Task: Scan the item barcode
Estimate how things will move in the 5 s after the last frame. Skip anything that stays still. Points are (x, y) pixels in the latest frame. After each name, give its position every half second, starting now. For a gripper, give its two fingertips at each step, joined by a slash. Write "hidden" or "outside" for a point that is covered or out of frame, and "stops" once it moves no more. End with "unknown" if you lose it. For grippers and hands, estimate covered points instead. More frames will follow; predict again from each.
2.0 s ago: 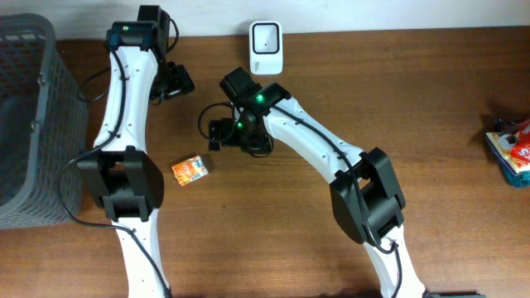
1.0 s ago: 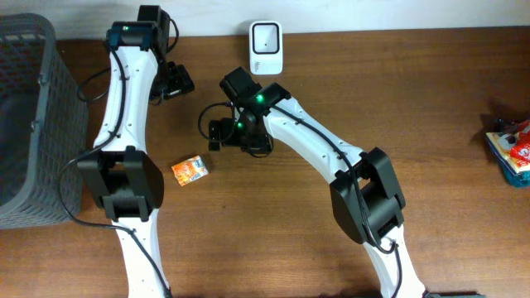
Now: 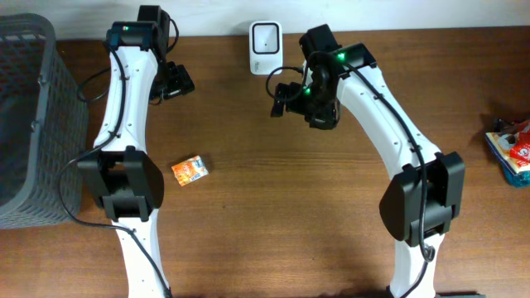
small orange box: (190, 170) (190, 170) (190, 170) (204, 168) (240, 164) (276, 160) (298, 169) (312, 188) hidden hidden hidden
robot's right gripper: (273, 114)/(309, 124) (273, 113)/(309, 123) (297, 115)/(334, 126) (203, 151)/(224, 155) (197, 170)/(206, 172) (287, 170)/(322, 168) (312, 158)/(315, 158) (309, 194)/(329, 180) (318, 182)/(338, 184) (316, 202)/(316, 202) (305, 30)/(305, 30)

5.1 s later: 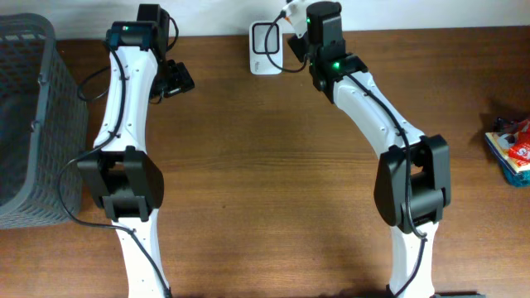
robot's left gripper: (146, 106)/(183, 91) (146, 107)/(182, 91) (146, 106)/(183, 91) (146, 107)/(182, 91) (145, 106)/(182, 91) (145, 106)/(182, 91) (145, 107)/(182, 91) (145, 107)/(182, 91) (140, 144)/(182, 134) (149, 196)/(191, 198) (135, 187)/(181, 189)
robot's right gripper: (304, 21)/(305, 21) (269, 37)/(269, 37) (465, 28)/(465, 28) (474, 119)/(510, 137) (440, 164)/(479, 191) (375, 169)/(412, 173) (364, 183)/(402, 176) (367, 182)/(405, 178) stops

